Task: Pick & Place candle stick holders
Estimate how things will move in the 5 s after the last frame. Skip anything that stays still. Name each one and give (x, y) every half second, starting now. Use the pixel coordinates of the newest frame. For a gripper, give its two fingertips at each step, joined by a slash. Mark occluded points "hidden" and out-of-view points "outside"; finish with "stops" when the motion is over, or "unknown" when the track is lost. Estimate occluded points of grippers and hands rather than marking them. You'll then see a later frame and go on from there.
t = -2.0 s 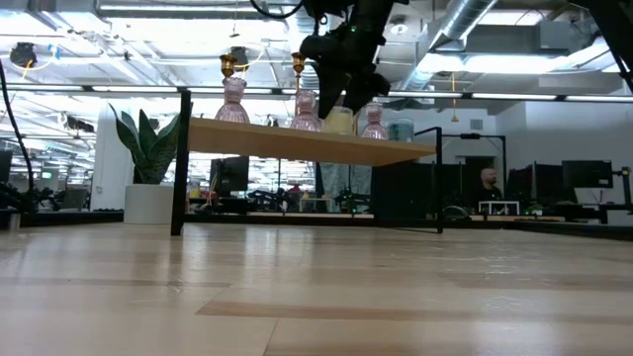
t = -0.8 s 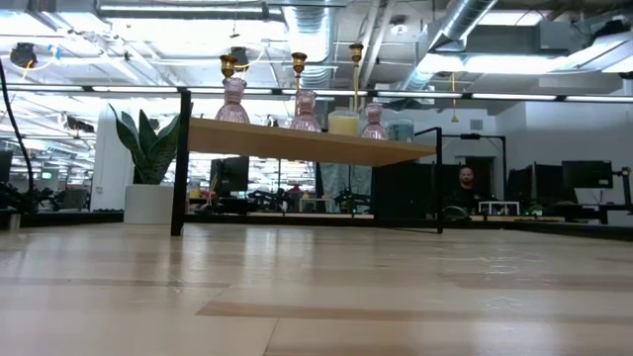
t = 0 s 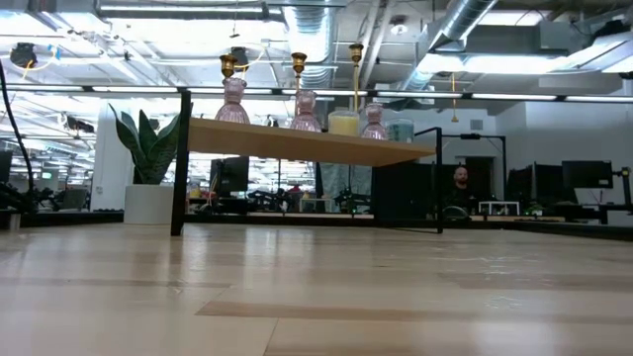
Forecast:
purple candle in glass jar: hidden hidden hidden hidden (417, 67) (361, 78) (304, 89) (271, 100) (273, 108) stops
robot's right gripper: outside outside outside outside (371, 92)/(392, 96) (258, 40)/(275, 55) (243, 85)/(259, 95) (237, 104)/(253, 112) (242, 111)/(258, 118) (238, 105)/(257, 113) (233, 93)/(252, 102)

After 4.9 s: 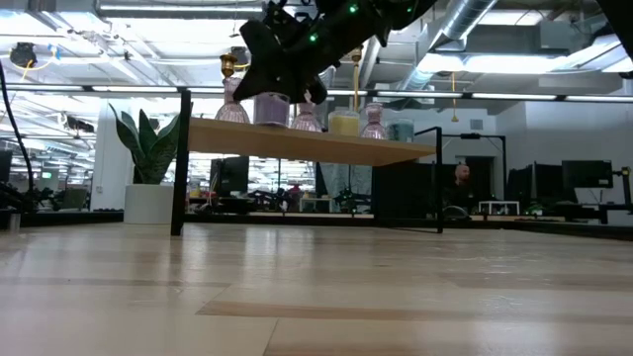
robot's left gripper: outside outside outside outside outside outside outside outside outside outside (68, 17)/(66, 16)
robot's right gripper: (236, 99)/(255, 107) (236, 63)/(254, 72) (264, 8)/(269, 18) (264, 82)/(265, 82) (268, 92)/(268, 92) (266, 81)/(266, 81) outside outside (499, 0)/(499, 0) (500, 35)/(500, 35) (509, 48)/(509, 48)

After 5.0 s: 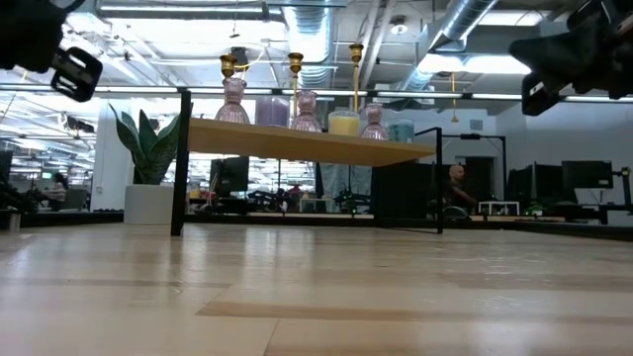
robot's left gripper: (68, 17)/(66, 16) (54, 31)/(52, 30) (114, 56)/(111, 54) outside (127, 53)/(124, 51) (159, 83)/(157, 81) stops
robot's right gripper: (509, 48)/(509, 48) (507, 80)/(507, 80) (538, 53)/(538, 53) (568, 36)/(568, 36) (545, 60)/(545, 60) (525, 72)/(525, 72) stops

